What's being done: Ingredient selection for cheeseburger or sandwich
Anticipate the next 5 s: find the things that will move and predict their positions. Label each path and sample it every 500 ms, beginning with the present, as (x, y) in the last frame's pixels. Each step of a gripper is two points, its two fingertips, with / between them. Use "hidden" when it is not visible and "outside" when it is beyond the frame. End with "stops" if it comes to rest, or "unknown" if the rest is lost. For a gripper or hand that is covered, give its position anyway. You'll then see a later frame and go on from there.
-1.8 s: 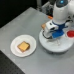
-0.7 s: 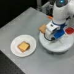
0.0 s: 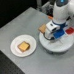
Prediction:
gripper: (53, 38)/(61, 34) (54, 37)/(64, 34) (55, 32)/(65, 30) (52, 25)/(63, 25) (49, 20)/(58, 23) (44, 18)/(53, 20) (40, 19)/(47, 20) (39, 20)/(45, 20) (38, 20)/(43, 18) (38, 22)/(41, 19) (38, 25)/(41, 21)

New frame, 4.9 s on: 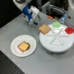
gripper: (38, 25)/(41, 21) (39, 26)/(41, 22) (40, 27)/(42, 22) (41, 28)/(43, 23) (41, 29)/(43, 24) (41, 29)/(43, 24) (41, 29)/(44, 24) (42, 29)/(44, 24) (42, 29)/(44, 24) (42, 28)/(43, 26) (42, 27)/(42, 26)

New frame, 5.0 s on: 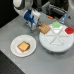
bread slice: (44, 28) (41, 25) (37, 23) (31, 27) (25, 33) (19, 39) (20, 39) (20, 40) (22, 41) (22, 41) (22, 41)
gripper: (42, 27)/(42, 26) (39, 23)/(40, 23) (35, 22)/(35, 21) (29, 24)/(30, 23) (21, 34)/(21, 33) (17, 37)/(17, 36) (17, 38)/(18, 37) (18, 38)/(19, 38) (20, 39)/(20, 39) (20, 39)/(21, 39) (21, 39)/(21, 39)

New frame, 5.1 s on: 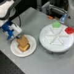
bread slice: (23, 41) (22, 42) (23, 43) (23, 43) (23, 43) (24, 44) stops
gripper: (21, 40)/(21, 39) (20, 40)/(21, 40) (21, 41)/(21, 41) (21, 41)/(22, 41) (21, 41)/(22, 41) (20, 42)/(23, 40) (19, 41)/(23, 40) (18, 40)/(22, 39) (17, 38)/(22, 38) (20, 38)/(27, 40) (26, 33)/(35, 37)

